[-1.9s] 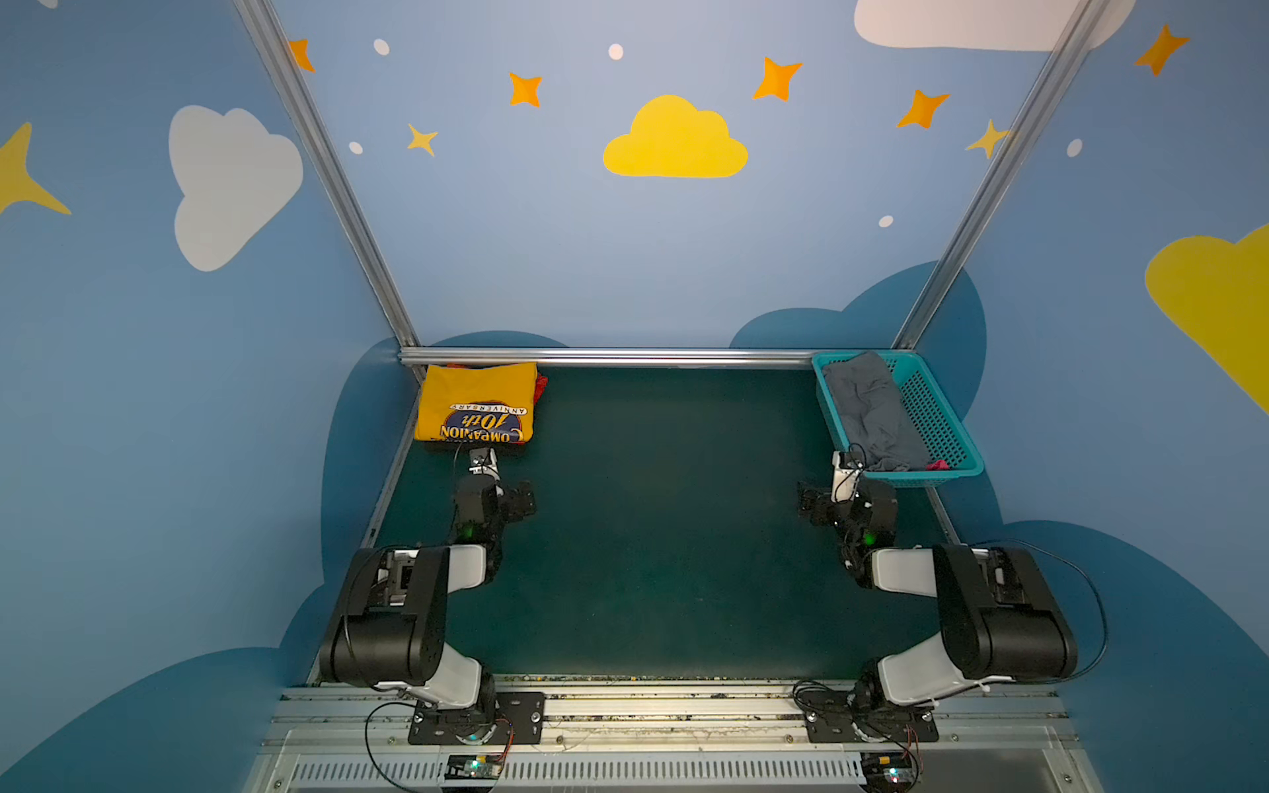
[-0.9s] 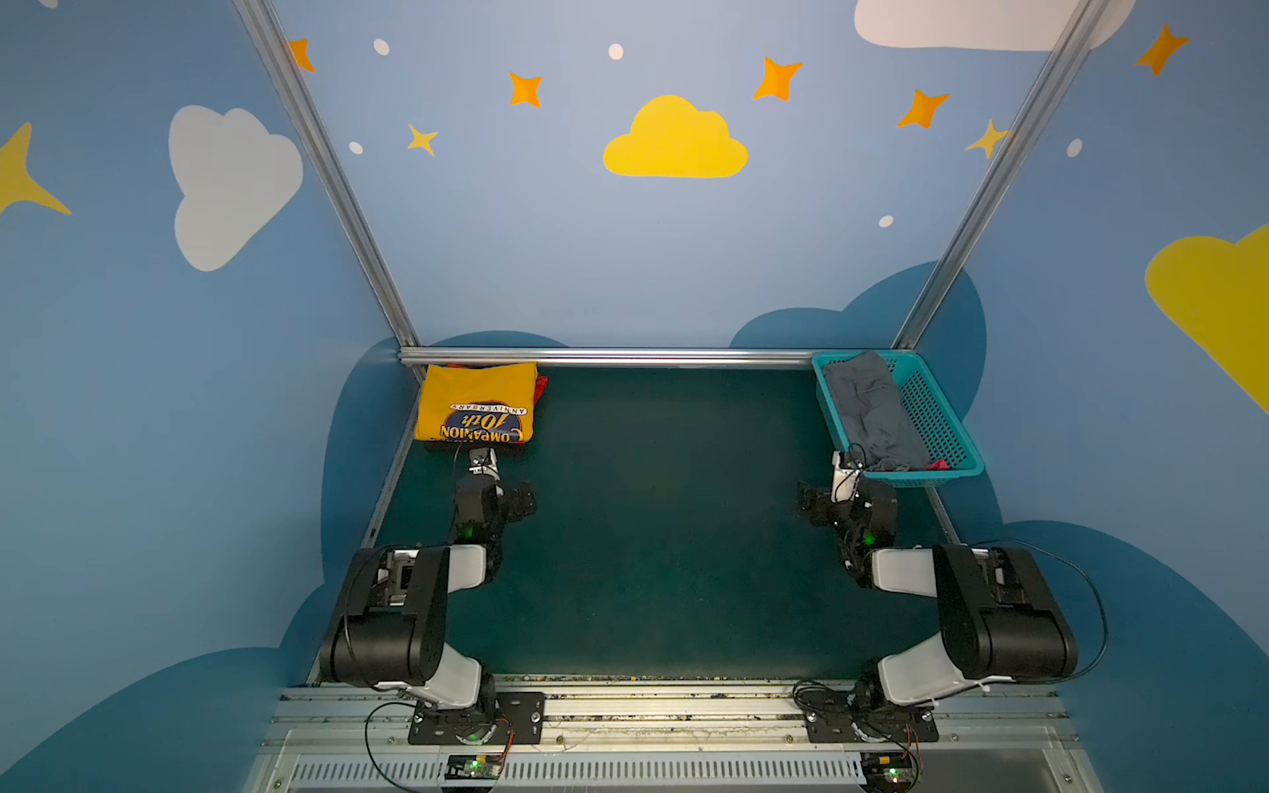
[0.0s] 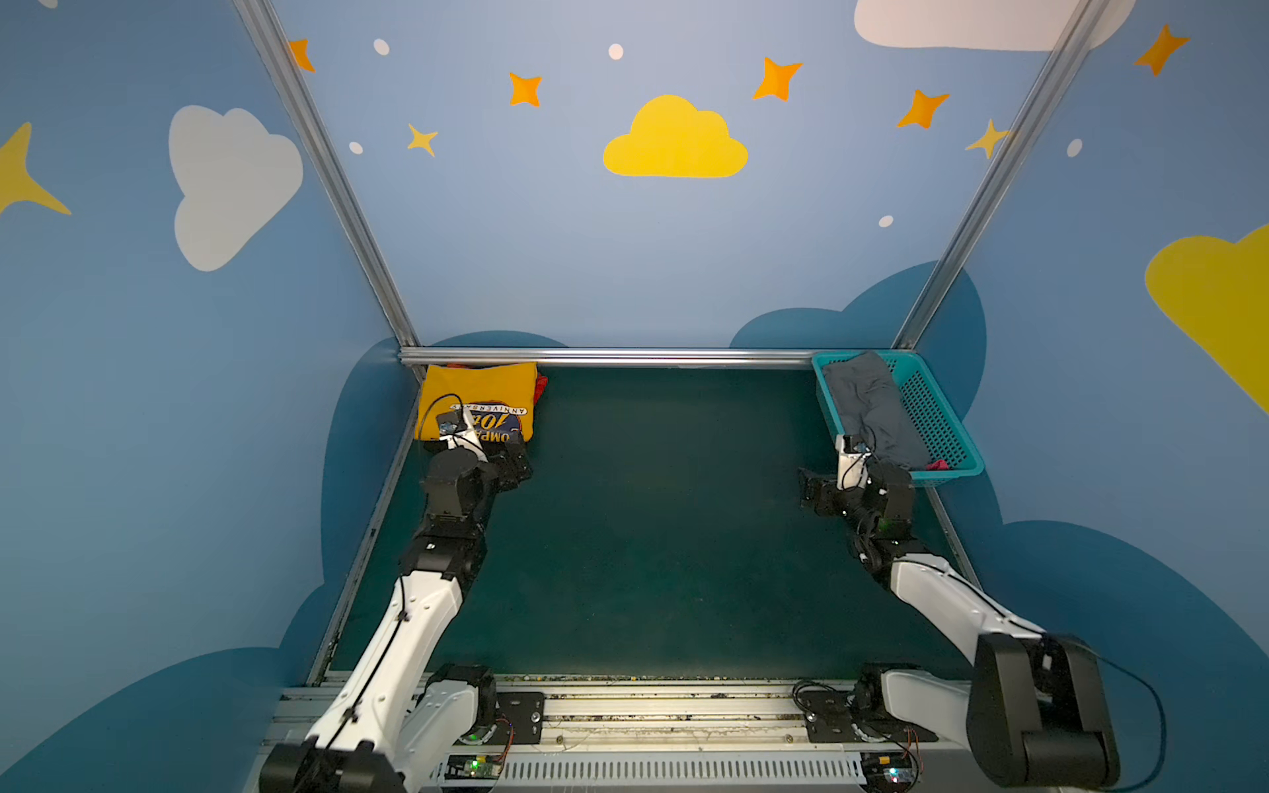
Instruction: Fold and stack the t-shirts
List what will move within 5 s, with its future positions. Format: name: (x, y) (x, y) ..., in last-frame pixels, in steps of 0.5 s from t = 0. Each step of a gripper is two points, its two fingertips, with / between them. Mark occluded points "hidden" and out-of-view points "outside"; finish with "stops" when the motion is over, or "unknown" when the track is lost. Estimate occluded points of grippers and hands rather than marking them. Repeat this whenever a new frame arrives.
gray t-shirt: (874, 412) (874, 412) (875, 413) (876, 413) (876, 414) (880, 416) (874, 411) (817, 407) (693, 453) (712, 498) (728, 522)
robot's left gripper: (469, 445)/(520, 437) (474, 445)/(526, 436) (491, 465)/(536, 456) (491, 471)/(533, 459) (491, 470)/(533, 458) (492, 469)/(533, 457) (493, 469)/(533, 457) (494, 469)/(534, 457) (494, 467)/(534, 456) (497, 468)/(530, 459) (571, 495)/(597, 493)
robot's right gripper: (801, 470)/(843, 467) (836, 406)/(883, 414) (865, 406)/(887, 416) (844, 424)/(861, 437) (848, 430)/(849, 431) (874, 396)/(875, 397) (871, 357)/(872, 357) (829, 313)/(830, 312) (772, 319)/(773, 318) (766, 395)/(767, 395) (795, 460)/(796, 460)

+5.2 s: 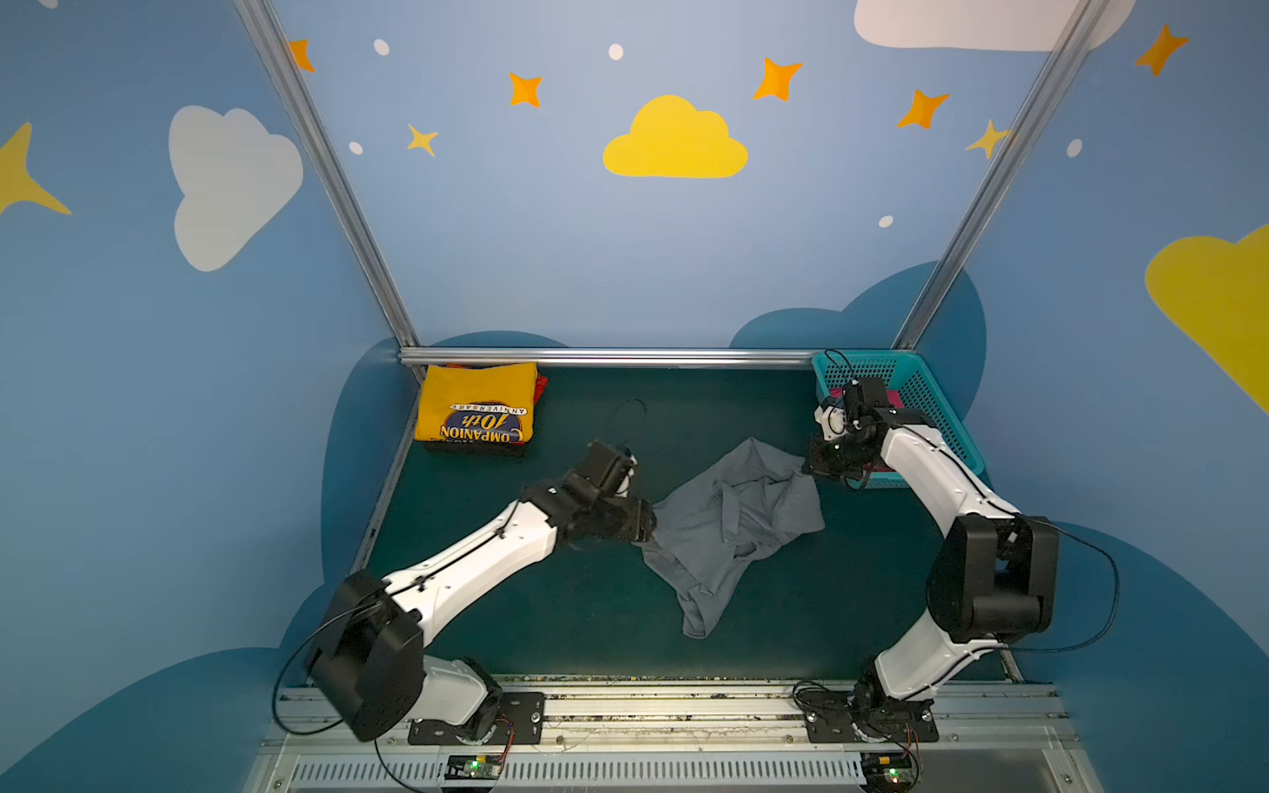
gray t-shirt: (730, 523) (730, 523) (730, 523) (730, 523) (727, 523) (718, 525) (709, 527) (706, 527) (702, 527) (688, 529) (665, 533)
robot's left gripper: (626, 520)/(657, 526) (687, 570)/(717, 584) (704, 577)/(726, 589) (704, 581)/(707, 583) (696, 544)/(700, 547) (659, 534)/(659, 534) (632, 486)/(632, 486) (621, 486)/(621, 486) (617, 491)/(617, 491) (611, 487)/(611, 487) (564, 444)/(564, 444)
robot's right gripper: (805, 468)/(806, 469) (824, 463)/(837, 467) (836, 457)/(854, 463) (841, 457)/(861, 464) (831, 462)/(848, 468) (821, 464)/(837, 470) (755, 495)/(770, 497) (703, 543)/(726, 536) (703, 546)/(722, 535) (726, 527)/(727, 527) (805, 472)/(806, 472)

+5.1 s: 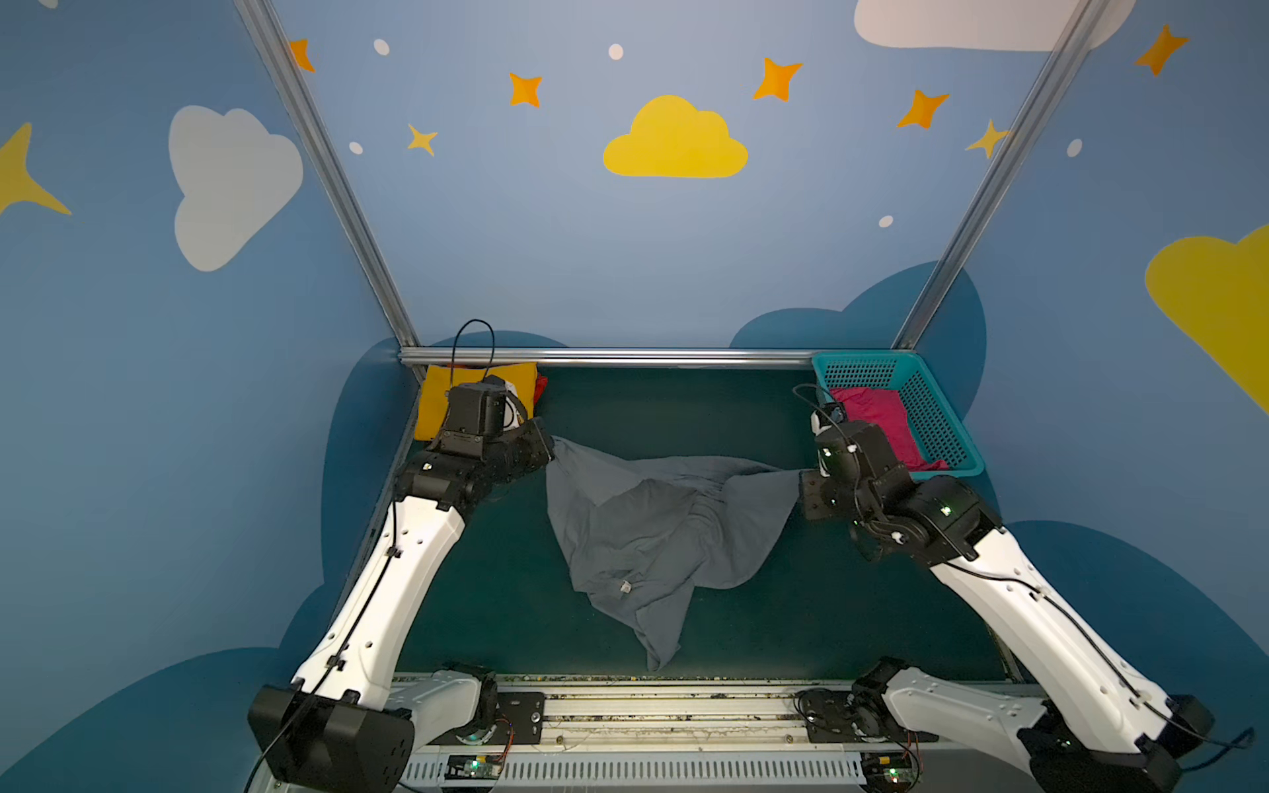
robot's left gripper: (553, 441)/(553, 441) (571, 511)/(572, 511) (605, 546)/(613, 542) (597, 564)/(620, 558) (613, 562)/(632, 559) (609, 568)/(629, 566) (604, 564)/(623, 562) (590, 562)/(609, 561) (570, 553)/(587, 552) (546, 532)/(547, 532) (524, 513)/(524, 513)
robot's right gripper: (815, 473)/(816, 473) (813, 508)/(814, 508) (799, 511)/(800, 511) stops

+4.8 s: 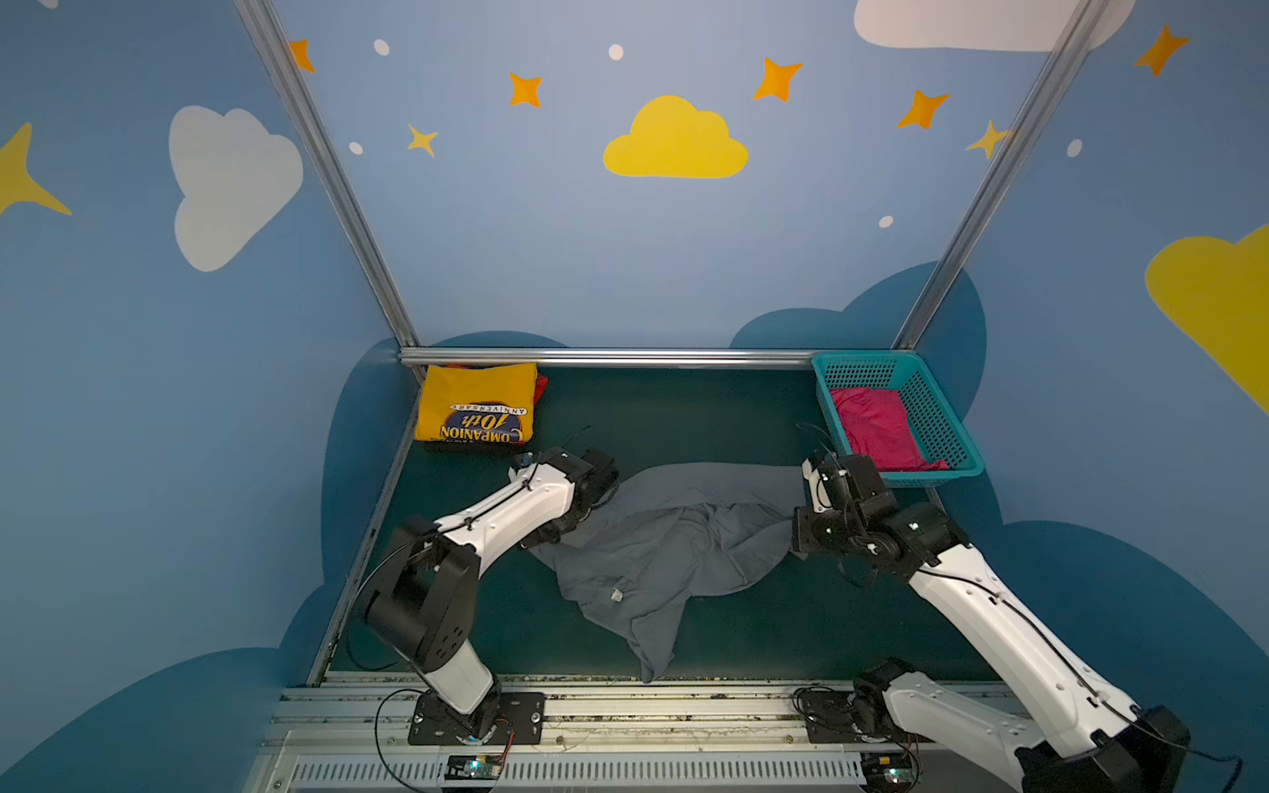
gray t-shirt: (666, 545) (652, 537) (634, 510) (650, 509) (650, 513) (648, 539) (652, 541) (652, 541) (652, 541) (658, 541) (664, 548)
robot's left gripper: (523, 532)/(524, 532) (520, 447)/(520, 447) (466, 380)/(467, 380) (461, 364)/(461, 364) (490, 380)/(490, 380) (509, 405)/(509, 405) (517, 415)/(518, 415) (521, 424)/(521, 424) (523, 429)/(523, 429) (513, 432)/(513, 432) (508, 454)/(508, 454)
robot's right gripper: (798, 523)/(799, 523) (813, 477)/(813, 477) (857, 429)/(857, 429) (872, 404)/(873, 404) (811, 489)/(811, 489) (780, 579)/(812, 581) (747, 483)/(770, 488) (713, 461)/(733, 465) (715, 475)/(720, 476) (733, 467)/(734, 467) (766, 518)/(766, 519)

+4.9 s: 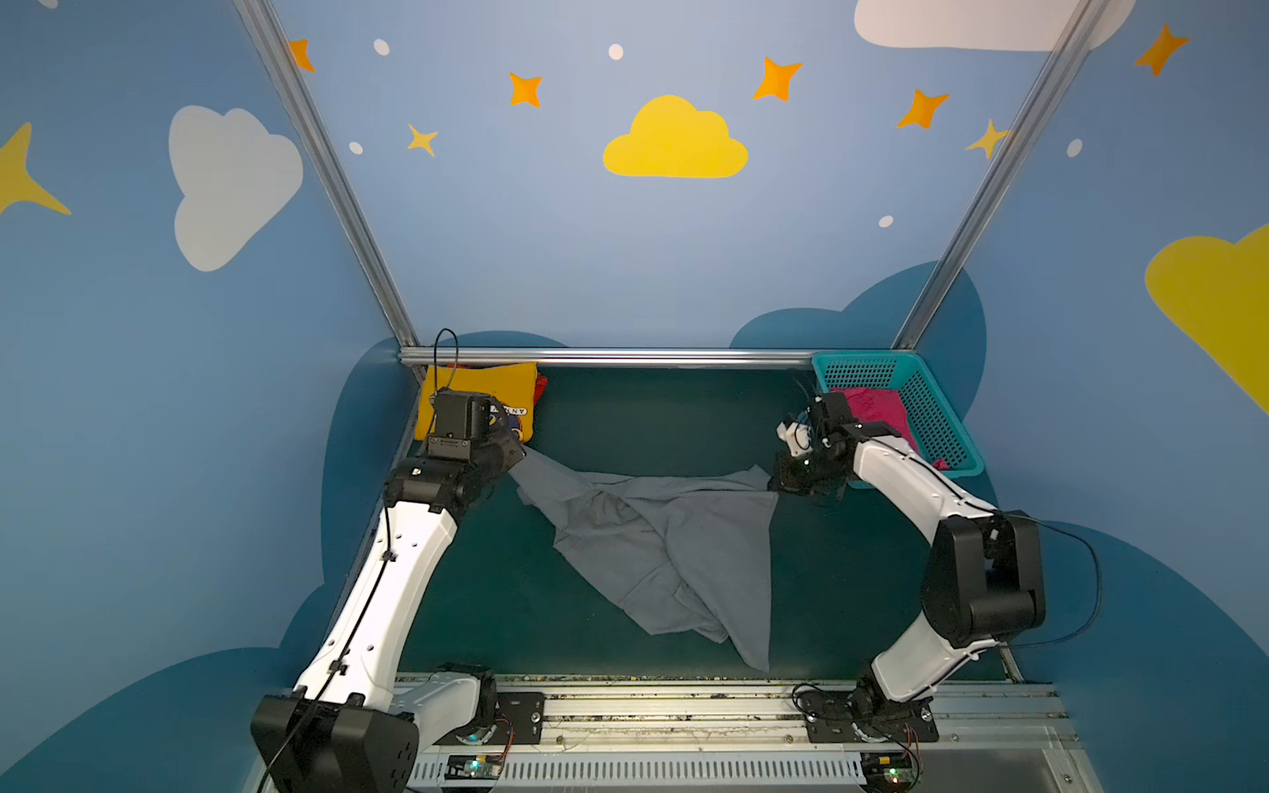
gray t-shirt: (664, 545) (664, 561) (664, 561) (664, 561) (666, 554) (669, 537) (645, 494) (623, 490) (632, 435) (648, 364) (661, 396)
robot's left gripper: (505, 446)/(506, 445) (515, 481)/(515, 481) (516, 485)/(516, 485) (516, 485)/(516, 485) (516, 485)/(516, 484) (509, 441)/(510, 441) (482, 340)/(483, 340) (460, 342)/(460, 342) (498, 239)/(498, 239) (453, 139)/(453, 139) (551, 432)/(551, 432)
robot's right gripper: (768, 488)/(769, 488) (758, 556)/(777, 558) (759, 514)/(775, 519) (758, 515)/(768, 519) (759, 519)/(760, 519) (774, 456)/(775, 456) (824, 369)/(825, 369) (873, 379)/(873, 379) (818, 282)/(818, 282) (859, 219)/(860, 219) (796, 437)/(796, 437)

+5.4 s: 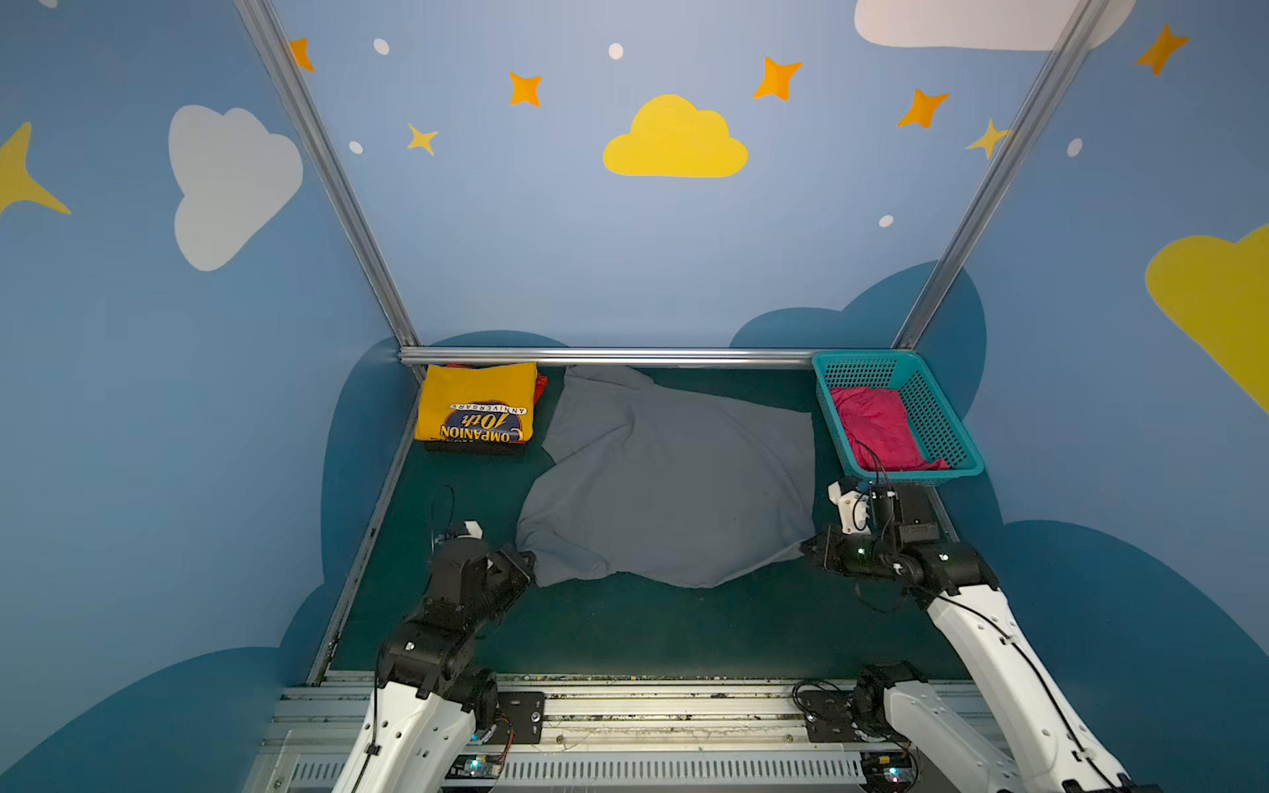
gray t-shirt: (670, 478) (668, 482) (668, 492) (668, 494) (668, 496) (668, 496) (667, 497) (663, 502) stops
robot's left gripper: (535, 558)/(535, 557) (515, 560)/(515, 560) (524, 578)/(524, 578) (526, 585)/(526, 585) (524, 587)/(524, 587) (518, 574)/(518, 574) (514, 581)/(514, 580) (505, 617)/(510, 605) (499, 635)/(511, 608) (528, 544)/(546, 525) (562, 491)/(570, 486)
robot's right gripper: (804, 545)/(804, 546) (837, 543)/(837, 543) (835, 560)/(842, 562) (790, 541)/(797, 542) (596, 578)/(600, 576) (567, 592)/(578, 587) (582, 605)/(590, 600) (608, 632)/(613, 628) (629, 583)/(636, 579) (762, 537)/(782, 538) (757, 547)/(759, 547)

